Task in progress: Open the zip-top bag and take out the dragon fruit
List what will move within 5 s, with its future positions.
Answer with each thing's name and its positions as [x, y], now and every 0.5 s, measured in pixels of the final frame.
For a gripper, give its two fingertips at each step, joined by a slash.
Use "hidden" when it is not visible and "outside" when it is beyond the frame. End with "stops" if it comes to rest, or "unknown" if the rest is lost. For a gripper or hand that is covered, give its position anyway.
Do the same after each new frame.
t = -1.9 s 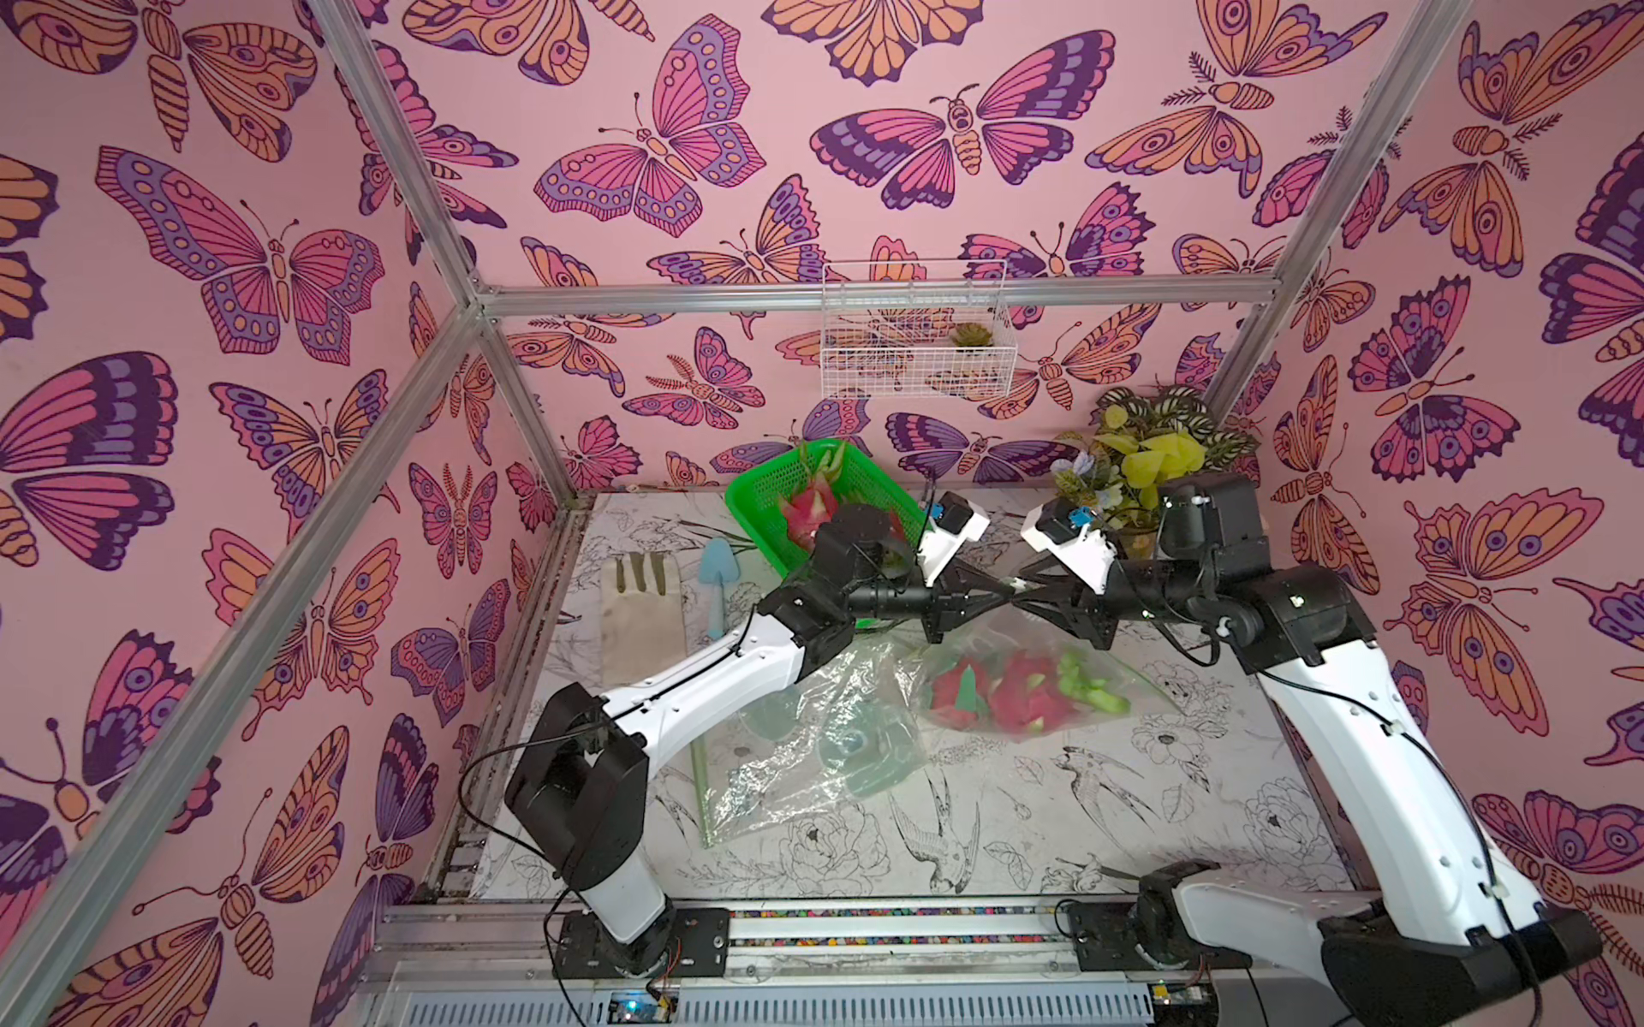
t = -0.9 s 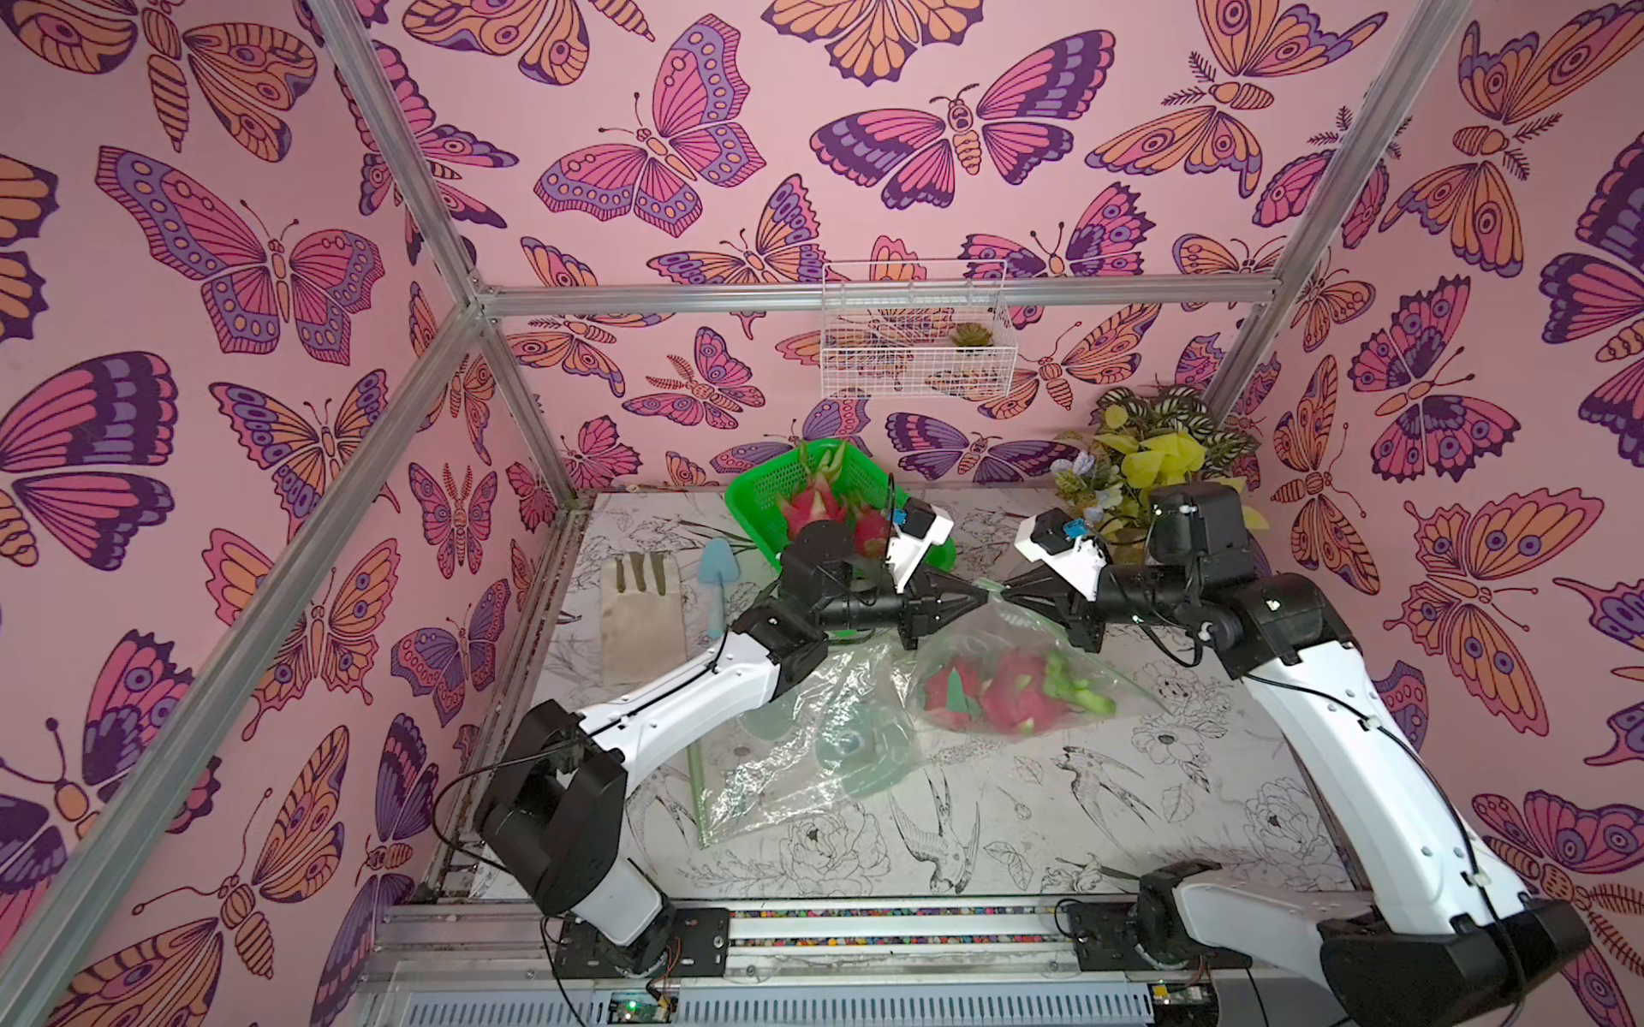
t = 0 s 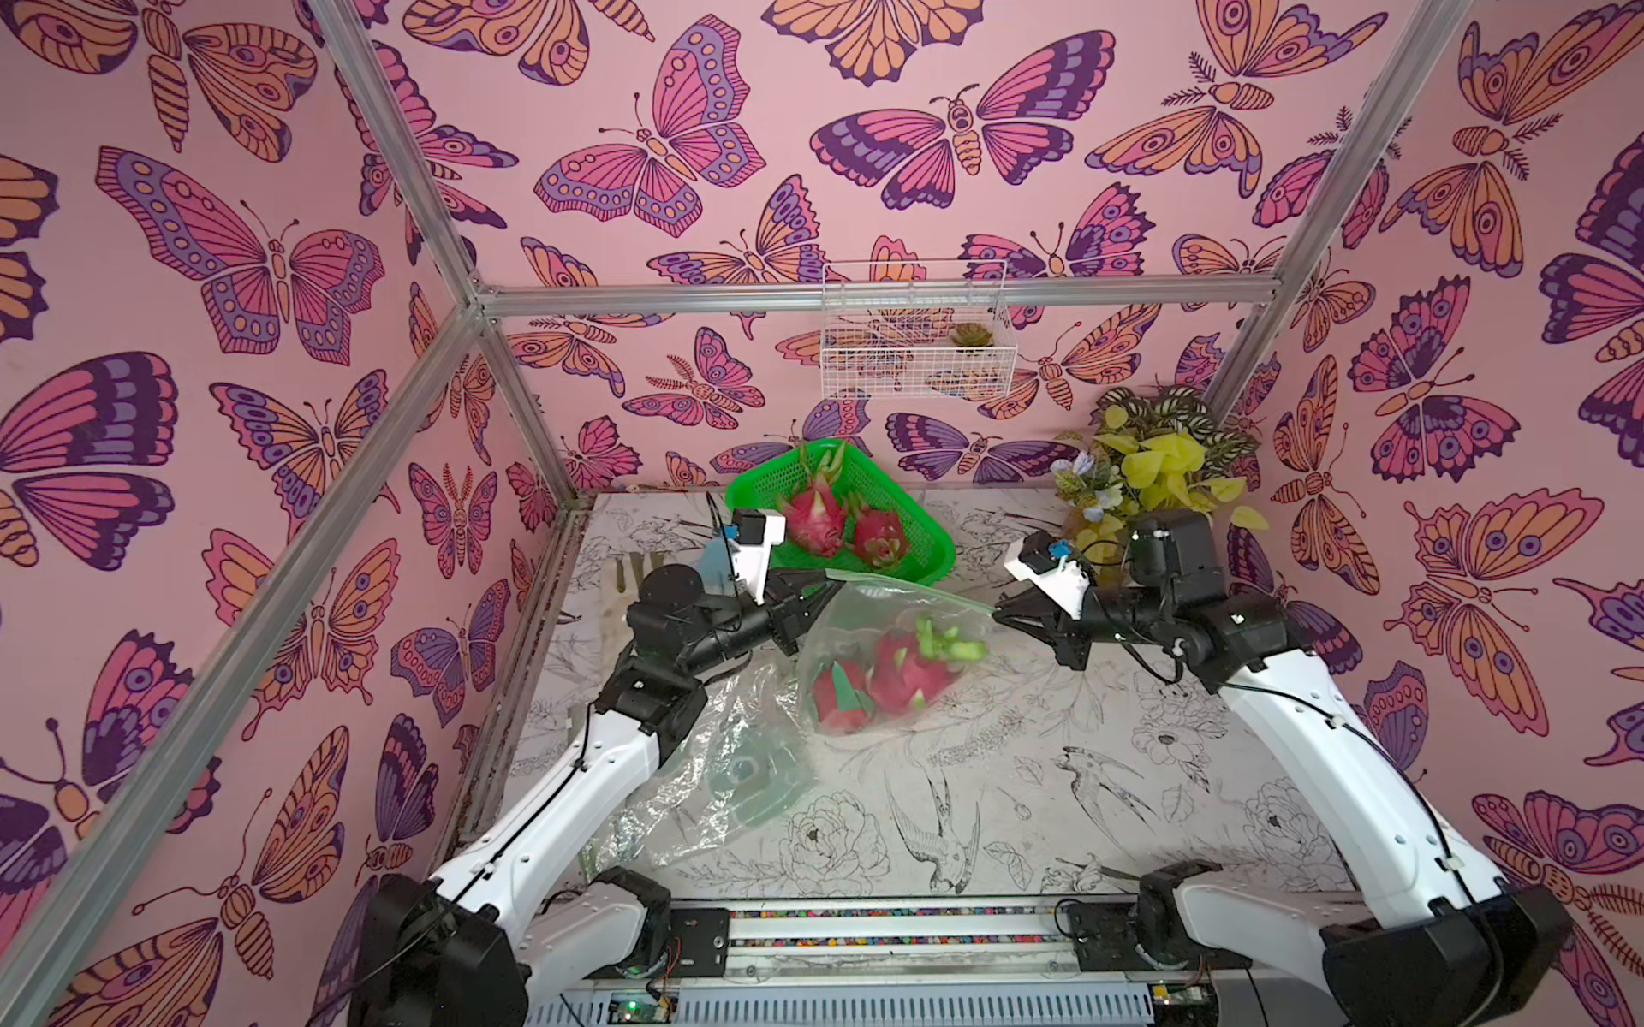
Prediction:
clear zip-top bag with green seal: [896, 655] [896, 644] [948, 636] [983, 636] [979, 644] [984, 650] [989, 652] [987, 654] [985, 646] [989, 617] [988, 589]
pink dragon fruit with lime leaves: [915, 665] [912, 659] [978, 663] [1011, 667] [1015, 670] [1012, 673] [1017, 675] [1017, 677] [1016, 659] [1017, 626] [1003, 584]
red dragon fruit with dark green leaves: [845, 693] [845, 687] [932, 694] [974, 694] [974, 693] [976, 704] [979, 706] [979, 706] [962, 690] [958, 668] [959, 632]
robot's left gripper: [841, 572]/[841, 572] [818, 568]/[818, 568] [857, 543]/[877, 571] [908, 560]/[927, 585] [932, 535]/[946, 561] [952, 555]/[962, 583] [945, 542]/[959, 582] [961, 547]/[970, 583] [976, 544]/[976, 544] [997, 520]/[998, 521] [997, 497]/[998, 497]
robot's right gripper: [997, 615]/[998, 610] [1005, 608]/[1006, 603] [1032, 585]/[1035, 581] [1043, 573]/[1046, 568] [1036, 586]/[1038, 580] [1032, 595]/[1034, 589] [1032, 601]/[1034, 595] [1034, 605]/[1035, 599] [1048, 568]/[1083, 530] [1111, 510]/[1149, 520] [1074, 555]/[1102, 572]

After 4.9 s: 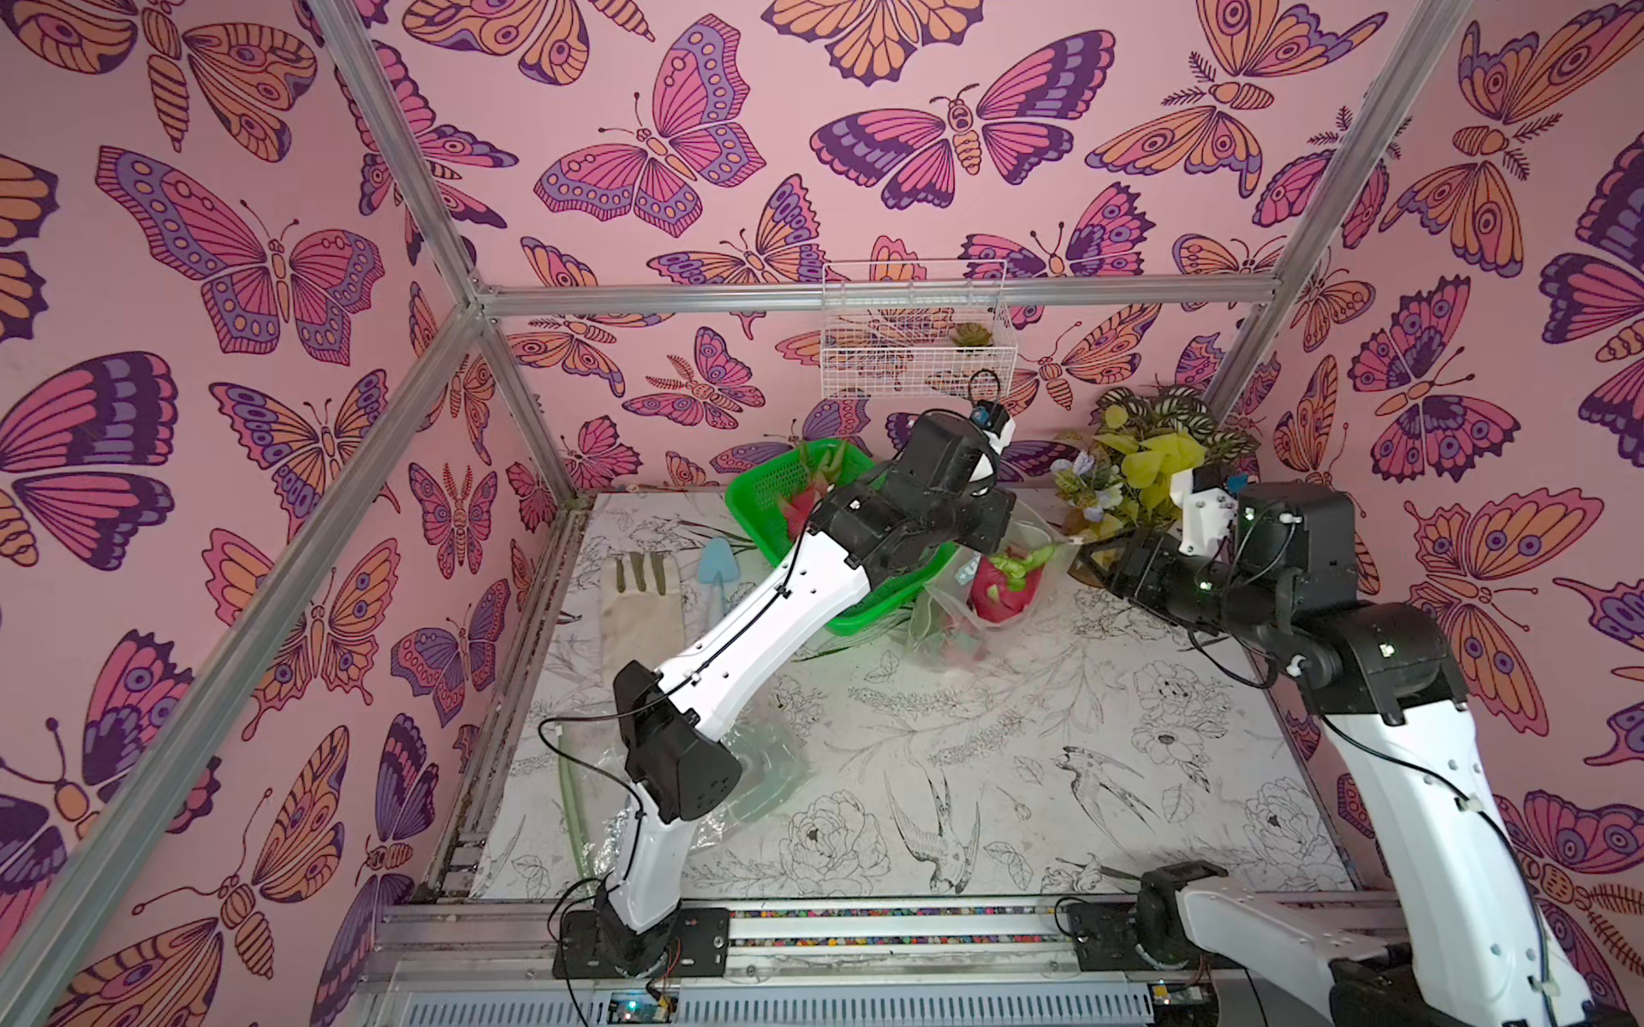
clear zip-top bag with green seal: [989, 588] [986, 591] [983, 593] [983, 593] [1013, 597] [1025, 634] [1015, 643] [1004, 652] stops
pink dragon fruit with lime leaves: [1004, 585] [996, 579] [990, 575] [992, 573] [1023, 571] [1035, 616] [1025, 621] [1015, 626] stops
red dragon fruit with dark green leaves: [958, 632] [963, 633] [966, 635] [968, 635] [1008, 643] [1035, 693] [1027, 696] stops
robot's left gripper: [1000, 502]/[1000, 502] [993, 501]/[994, 501] [989, 506]/[990, 506] [990, 509]/[991, 509] [985, 507]/[985, 507] [963, 550]/[963, 550] [911, 573]/[934, 574] [923, 571]/[945, 576] [933, 589]/[955, 593] [935, 602]/[951, 604] [950, 596]/[951, 596]
robot's right gripper: [1080, 551]/[1107, 567] [1034, 589]/[1066, 607] [1021, 575]/[1053, 594] [1031, 566]/[1041, 573] [1064, 553]/[1065, 554] [1068, 570]/[1069, 571] [998, 583]/[999, 583] [986, 575]/[987, 575] stops

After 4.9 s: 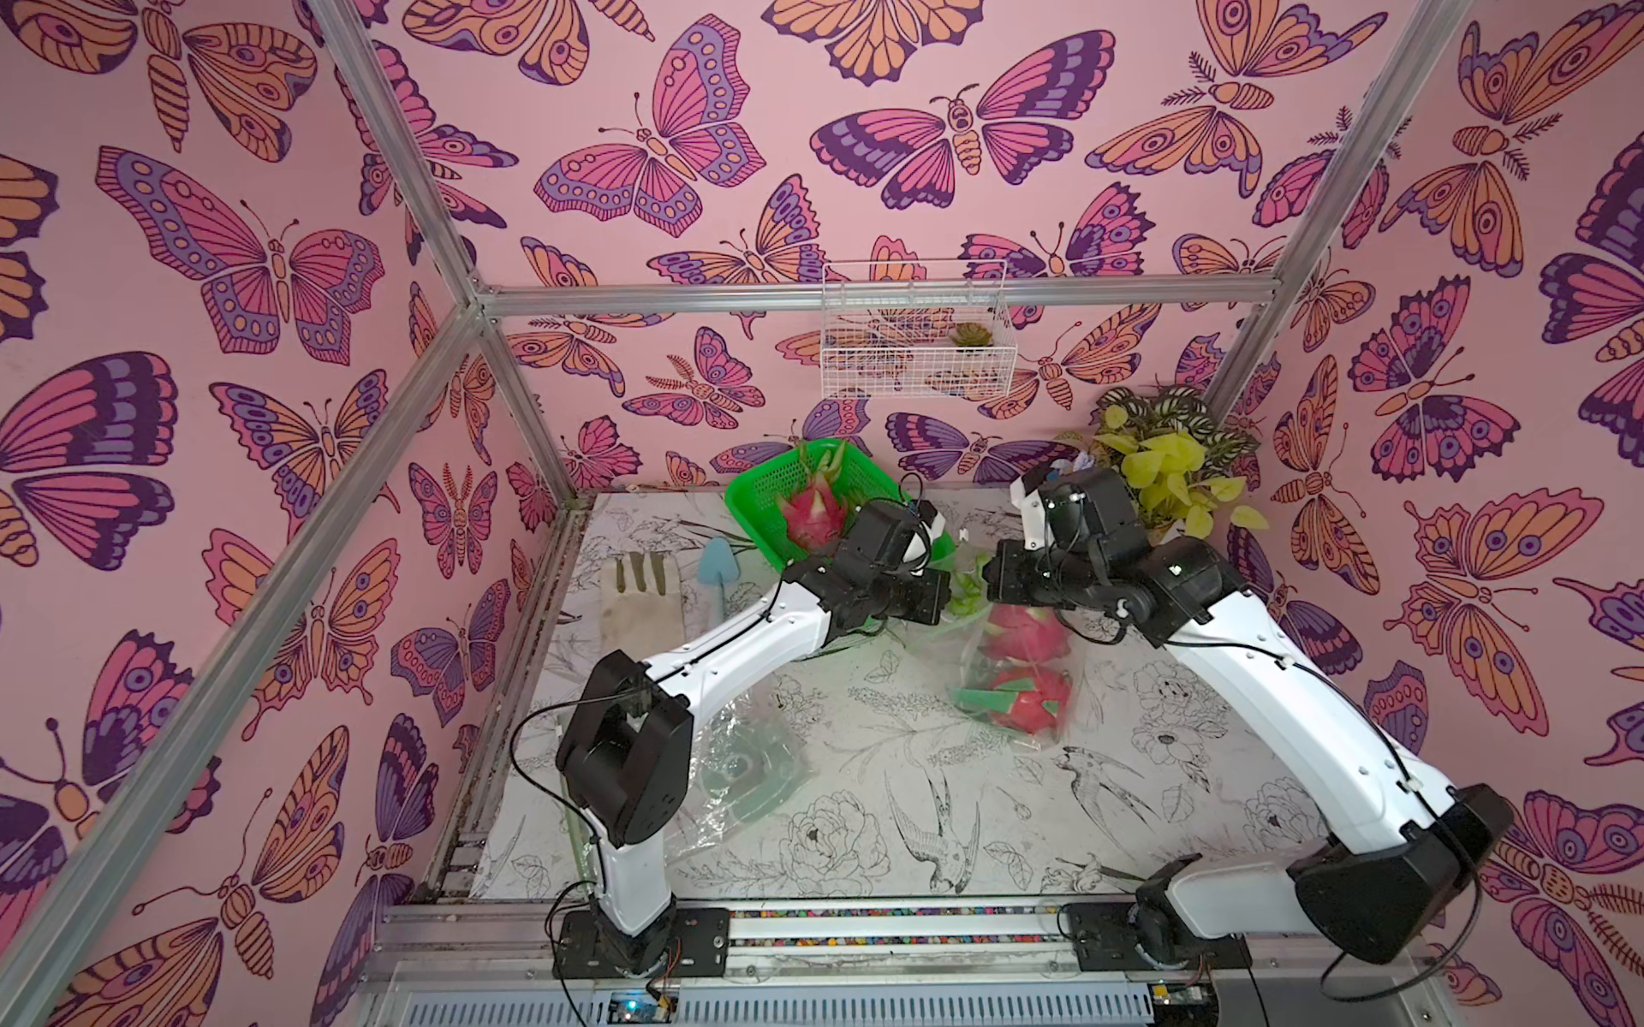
clear zip-top bag with green seal: [1004, 657] [999, 657] [994, 657] [990, 657] [983, 651] [976, 642] [977, 640] [981, 645] [975, 645] [961, 638] [962, 628]
pink dragon fruit with lime leaves: [1015, 626] [1001, 623] [975, 618] [950, 612] [948, 608] [956, 604] [969, 621] [988, 612] [977, 577] [972, 540] [985, 485]
red dragon fruit with dark green leaves: [1020, 698] [1019, 696] [1017, 695] [1015, 694] [1001, 689] [983, 684] [975, 683] [982, 686] [975, 684] [955, 680] [950, 677]
robot's left gripper: [949, 596]/[950, 596] [953, 580]/[954, 580] [939, 565]/[941, 565] [910, 556]/[911, 556] [912, 527]/[913, 528] [943, 535]/[944, 535] [982, 610]/[982, 611] [983, 596]/[984, 596] [976, 513]/[976, 514] [975, 466]/[975, 467] [982, 399]/[983, 400]
robot's right gripper: [983, 572]/[984, 572] [996, 568]/[997, 568] [1002, 566]/[1003, 566] [1010, 576]/[1011, 576] [1007, 580]/[1008, 580] [1014, 571]/[1015, 571] [1020, 564]/[1021, 565] [1011, 563]/[1012, 563] [1010, 575]/[1011, 576] stops

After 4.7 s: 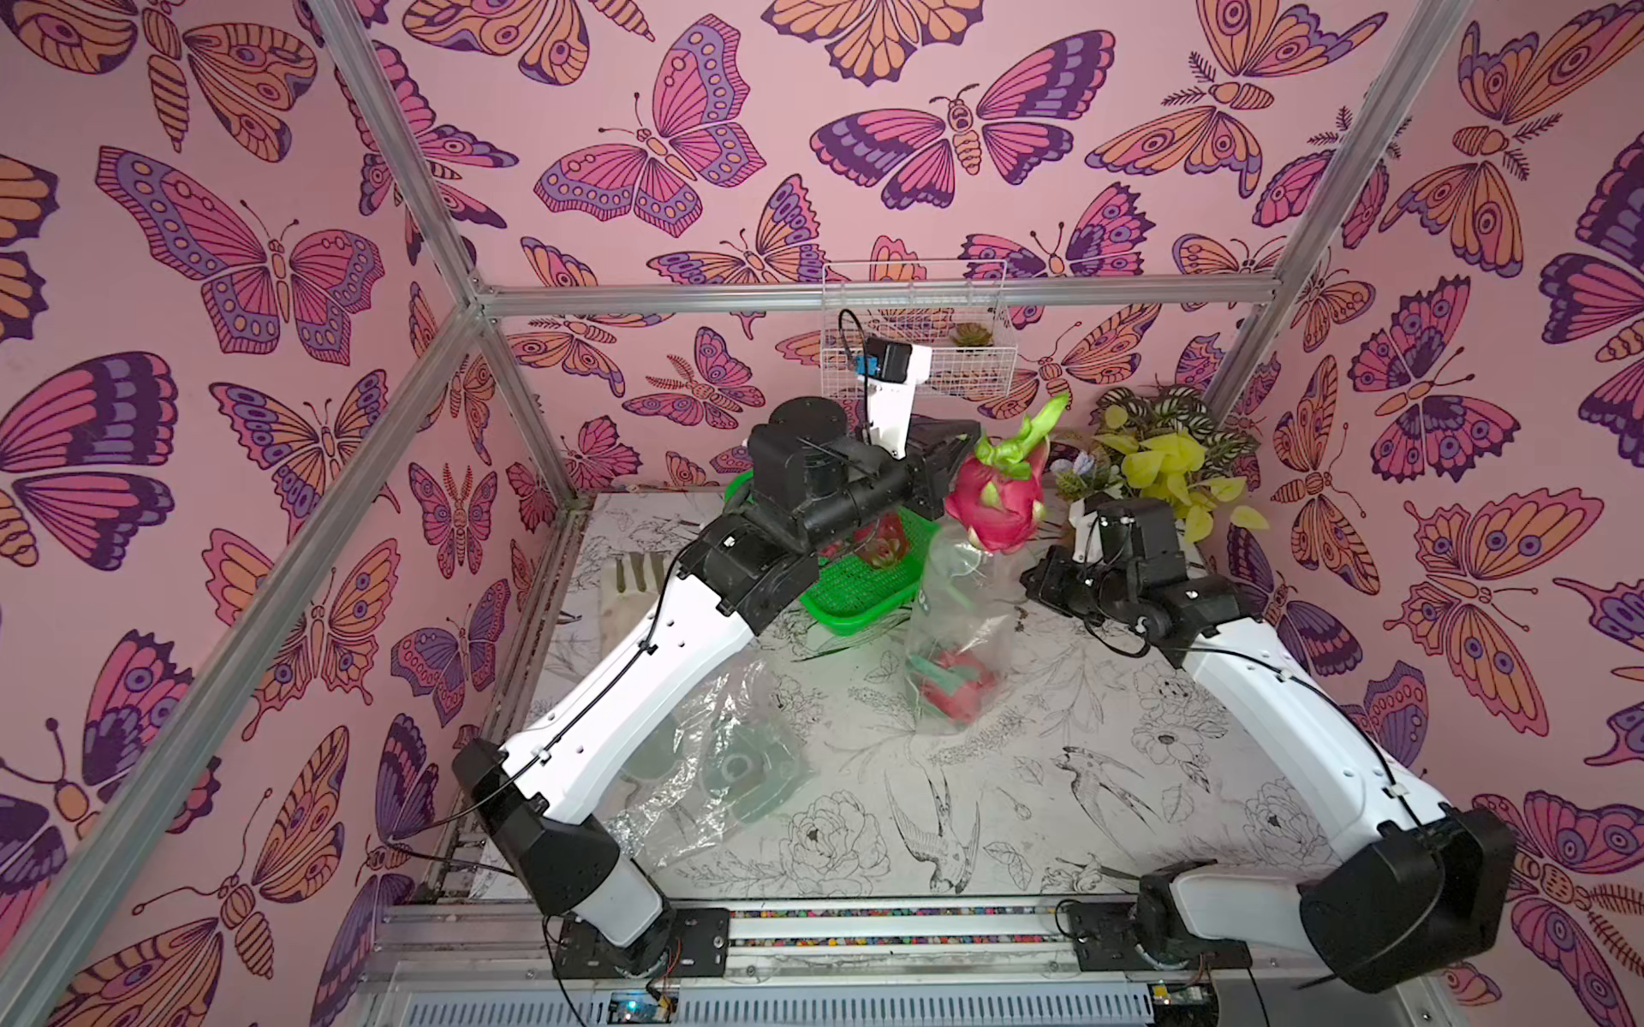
clear zip-top bag with green seal: [963, 629] [961, 627] [973, 630] [987, 636] [1019, 640] [1047, 644] [1015, 650] [1004, 654] [1002, 659] stops
pink dragon fruit with lime leaves: [997, 493] [975, 478] [913, 503] [868, 539] [852, 557] [839, 567] stops
red dragon fruit with dark green leaves: [953, 680] [948, 675] [952, 680] [957, 692] [1004, 684] [1056, 675] [1023, 698] [1018, 698] [1012, 698] stops
robot's left gripper: [978, 429]/[979, 429] [976, 395]/[978, 395] [928, 400]/[929, 400] [868, 470]/[869, 470] [854, 517]/[855, 517] [823, 526]/[824, 526] [807, 512]/[833, 508] [948, 558]/[960, 563] [978, 615]/[981, 616] [954, 632]/[962, 635] [948, 653]/[963, 659]
robot's right gripper: [1022, 577]/[1023, 577] [1024, 577]/[1024, 578] [1046, 572]/[1047, 572] [1059, 577]/[1059, 578] [1070, 567]/[1071, 567] [1077, 566]/[1078, 567] [1044, 570]/[1045, 570] [1015, 568]/[1016, 568] [1009, 569]/[1010, 570] [992, 575]/[993, 575] [990, 578]/[1013, 586]

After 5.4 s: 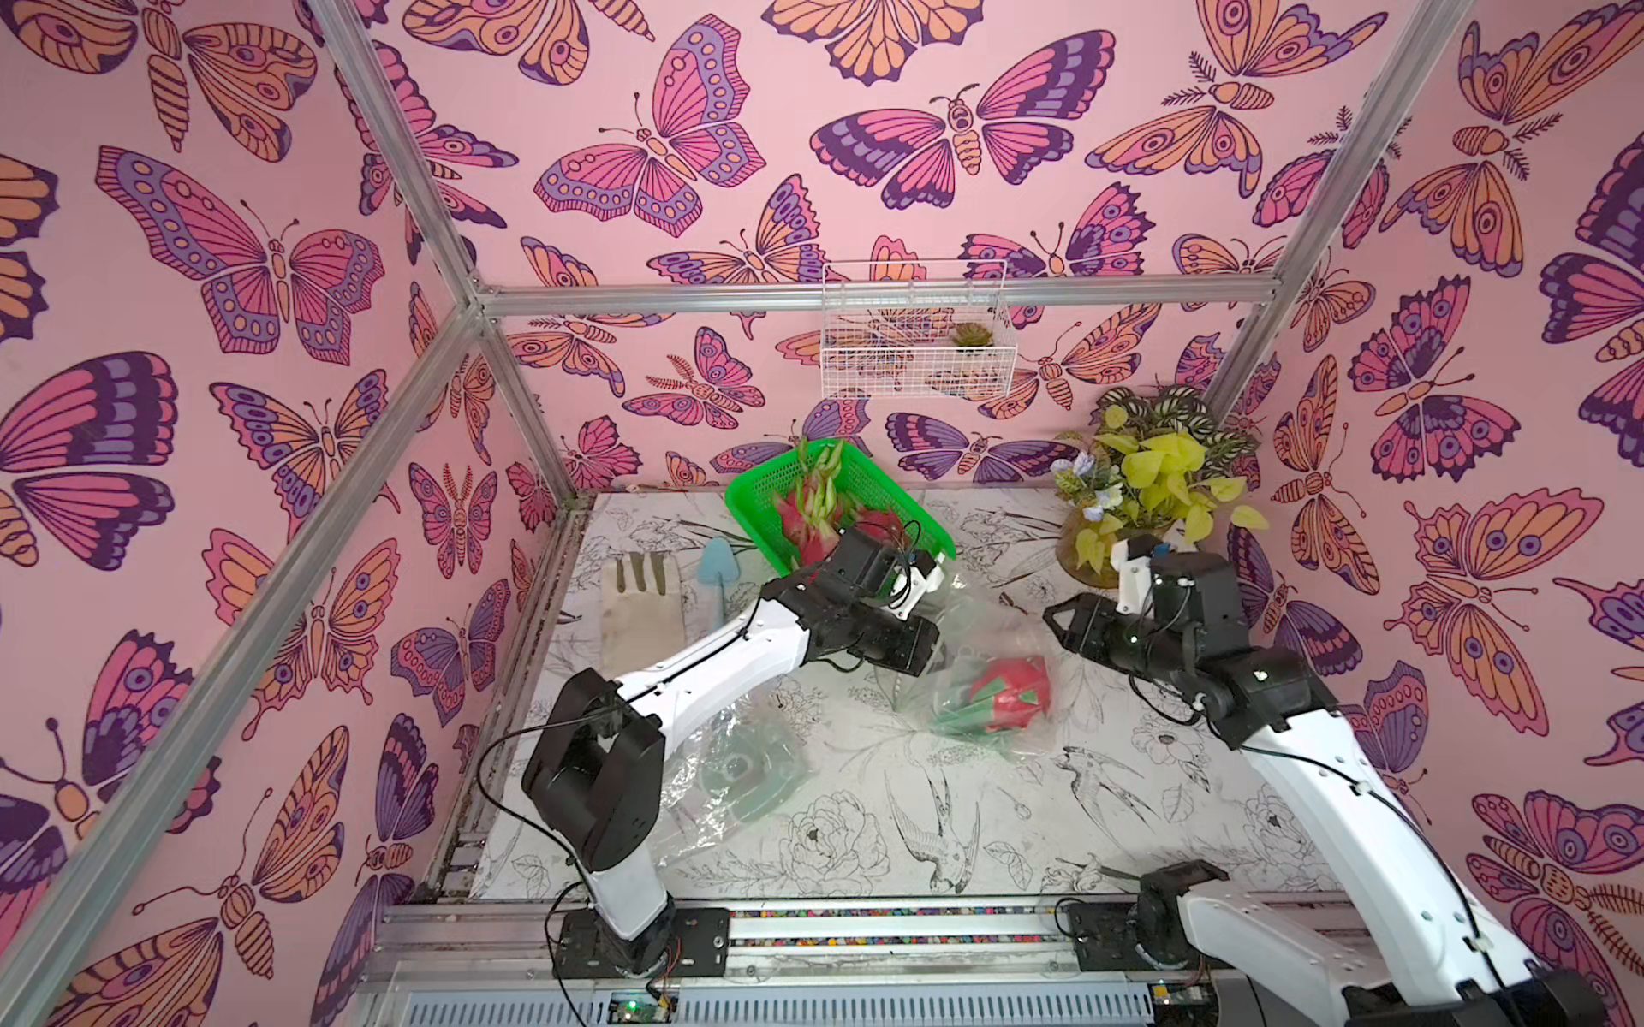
red dragon fruit with dark green leaves: [1002, 696] [999, 698] [996, 698] [995, 698] [994, 698] [994, 696] [992, 691] [991, 693] [990, 693] [978, 682] [961, 664]
robot's left gripper: [935, 660]/[953, 664] [943, 686]/[955, 689] [924, 705]/[941, 710] [917, 712]/[933, 717] [922, 713]/[941, 718] [926, 717]/[943, 725] [932, 717]/[933, 718] [931, 722]/[933, 723] [934, 726]/[936, 727] [935, 719]/[936, 720] [924, 692]/[925, 693]
robot's right gripper: [1045, 613]/[1072, 625] [1030, 674]/[1063, 692] [1022, 670]/[1056, 689] [1019, 672]/[1050, 690] [1021, 672]/[1051, 690] [1019, 668]/[1048, 686] [1026, 665]/[1057, 684] [1026, 663]/[1056, 687] [1012, 652]/[1034, 679] [1023, 665]/[1023, 665] [1028, 659]/[1033, 666]

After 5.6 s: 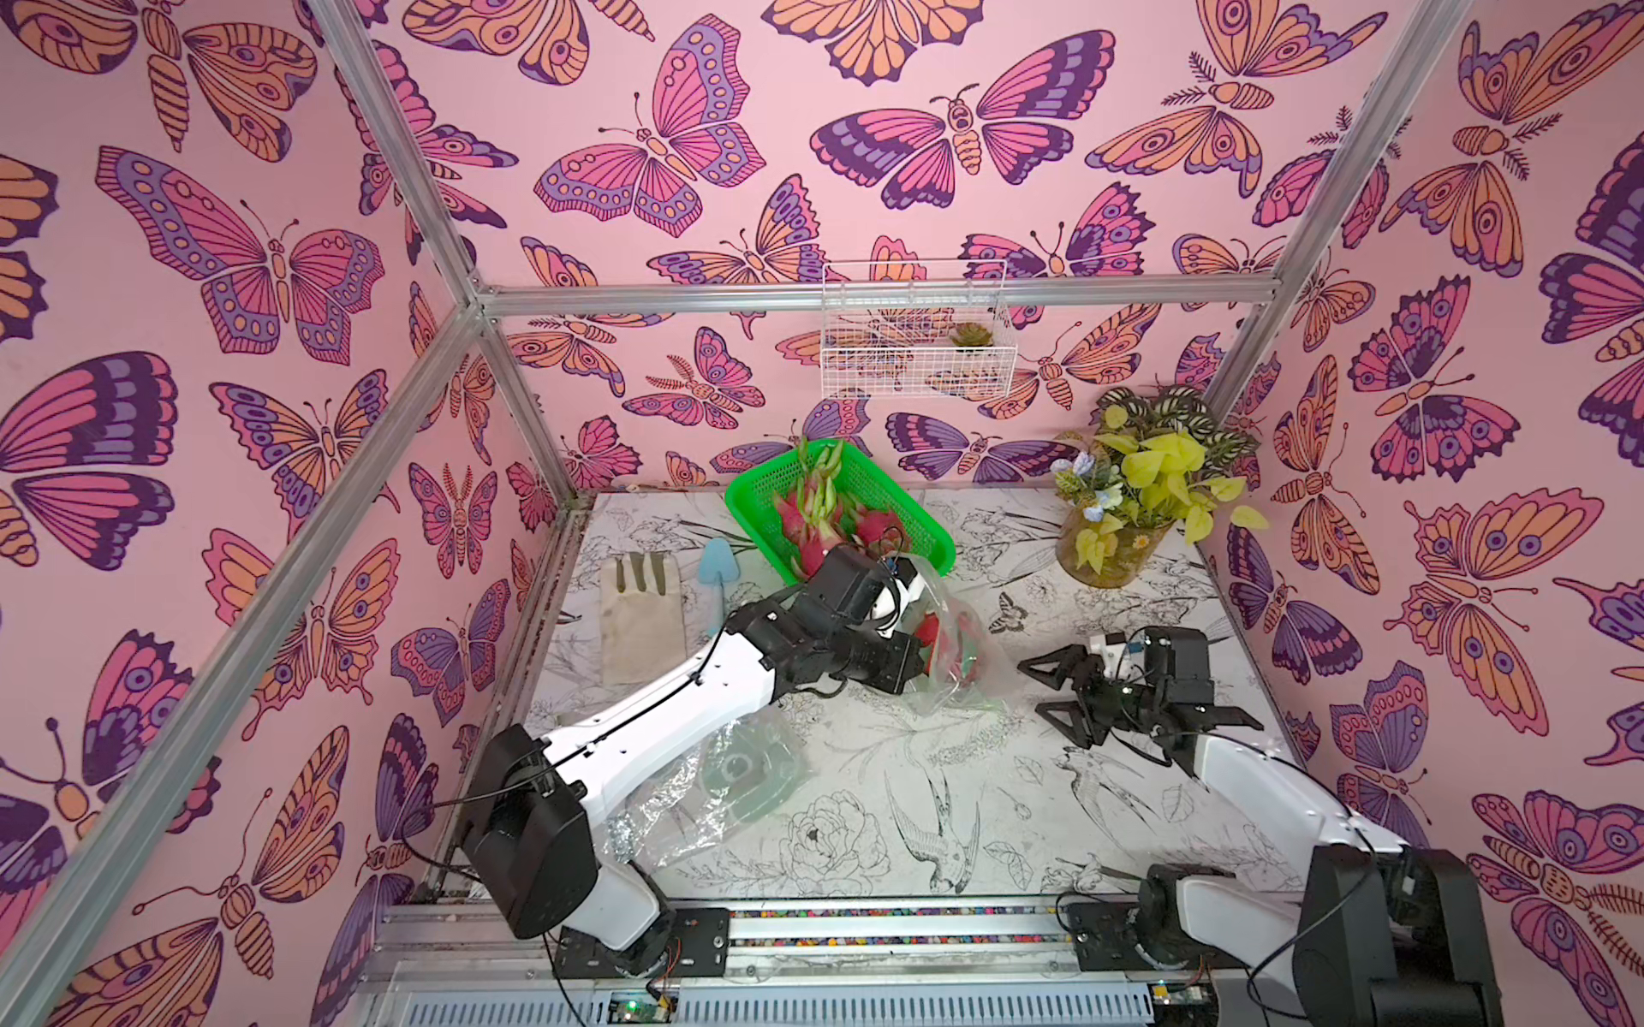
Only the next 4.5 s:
clear zip-top bag with green seal: [963, 652] [963, 650] [963, 650] [976, 646] [993, 648] [1001, 653] [1009, 669] [1017, 702] [1029, 719] [1038, 716]
red dragon fruit with dark green leaves: [943, 644] [944, 638] [941, 635] [931, 620] [926, 597] [920, 574] [906, 538] [900, 507] [886, 485] [871, 480]
robot's left gripper: [919, 666]/[921, 666] [922, 659]/[923, 659] [927, 657]/[929, 658] [926, 651]/[928, 651] [910, 619]/[912, 619] [897, 602]/[898, 603] [884, 562]/[886, 563] [884, 534]/[885, 535] [880, 493]/[881, 493] [859, 481]/[861, 482]
robot's right gripper: [1020, 666]/[1036, 707] [1015, 652]/[1018, 701] [1006, 667]/[1006, 669] [1035, 657]/[1036, 657] [1072, 665]/[1073, 665] [1091, 676]/[1091, 677] [1128, 679]/[1129, 680] [1143, 681]/[1143, 681] [1145, 678]/[1145, 678] [1158, 666]/[1159, 667]

